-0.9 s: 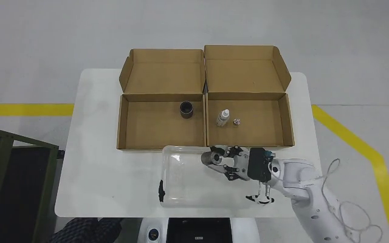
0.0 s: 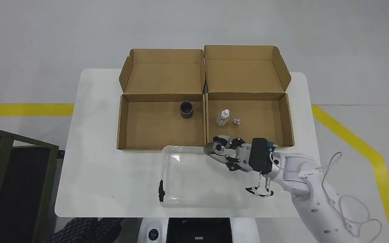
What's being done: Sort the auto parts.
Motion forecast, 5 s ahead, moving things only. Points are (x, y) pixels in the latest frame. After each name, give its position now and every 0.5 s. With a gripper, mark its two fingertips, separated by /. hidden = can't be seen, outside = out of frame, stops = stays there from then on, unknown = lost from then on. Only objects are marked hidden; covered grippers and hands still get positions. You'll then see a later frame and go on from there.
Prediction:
silver metal cylindrical bushing: (213, 149) (203, 139) (194, 130) hidden hidden hidden hidden hidden (190, 129) stops
robot's right gripper: (209, 154)/(212, 141) (195, 142)/(199, 130) (184, 133)/(187, 123) (182, 132)/(185, 122) (182, 132)/(185, 123) (183, 133)/(186, 123) (181, 136)/(185, 120) (179, 133)/(184, 114) (197, 137)/(206, 116) (231, 150)/(253, 120) (262, 159)/(295, 126)

